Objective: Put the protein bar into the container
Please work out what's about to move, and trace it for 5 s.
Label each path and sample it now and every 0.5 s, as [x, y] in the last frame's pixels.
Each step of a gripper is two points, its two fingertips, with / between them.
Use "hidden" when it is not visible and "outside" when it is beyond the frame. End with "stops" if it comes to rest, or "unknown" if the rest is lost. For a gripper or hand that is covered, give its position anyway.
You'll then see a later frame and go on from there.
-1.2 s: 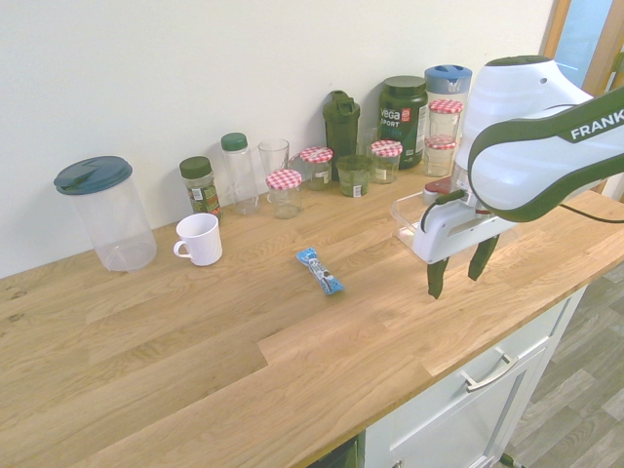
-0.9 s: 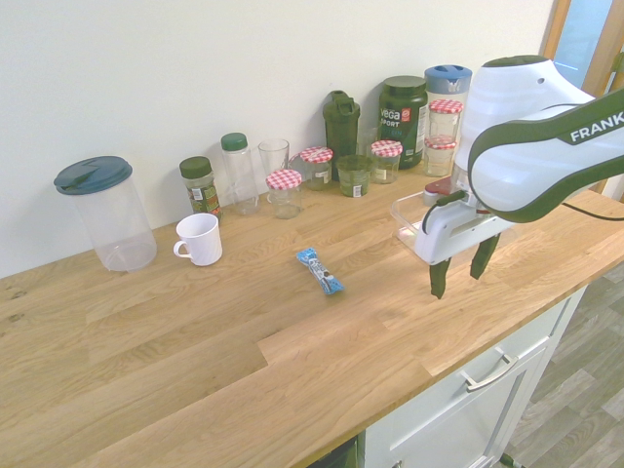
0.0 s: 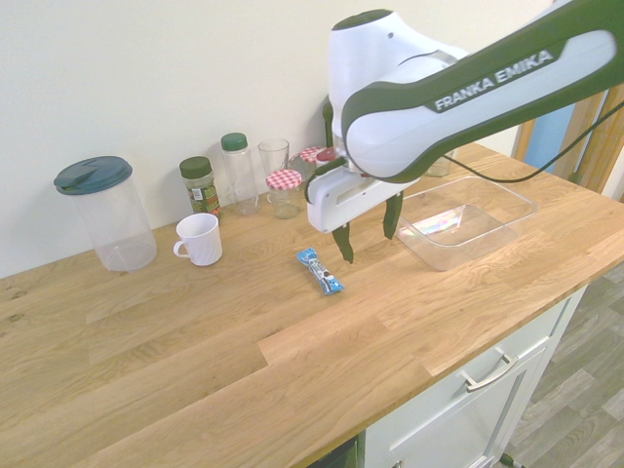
blue wrapped protein bar: [320, 272] [320, 272] [320, 272] [320, 272] [320, 272] [321, 272] [331, 248] [343, 217] [428, 177] [468, 181] [480, 193]
robot gripper: [350, 262]/[389, 239] [328, 275]/[364, 250] [324, 284]/[357, 259] [322, 288]/[355, 263] [322, 288]/[348, 267] [323, 286]/[337, 273] [334, 261]/[344, 251] [347, 231]/[356, 223] [431, 190]/[442, 184] [468, 193]/[480, 187] [481, 204]/[492, 200]

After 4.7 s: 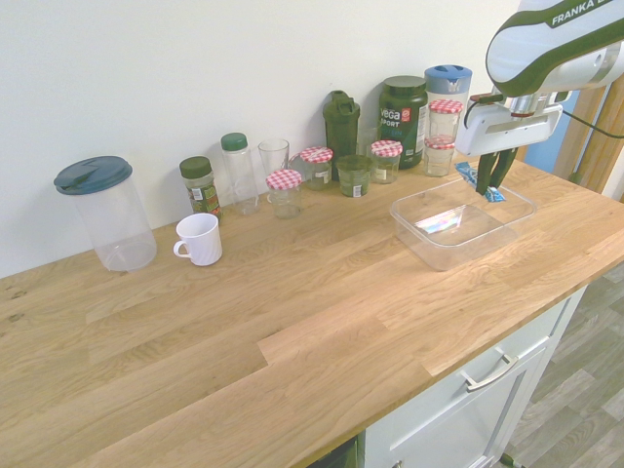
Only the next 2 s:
blue wrapped protein bar: [480, 182] [480, 198] [477, 209] [470, 217] [466, 219]
robot gripper: [481, 194]/[492, 189] [482, 210]/[492, 205] [478, 219]/[488, 214] [471, 226]/[483, 221] [465, 222]/[483, 219]

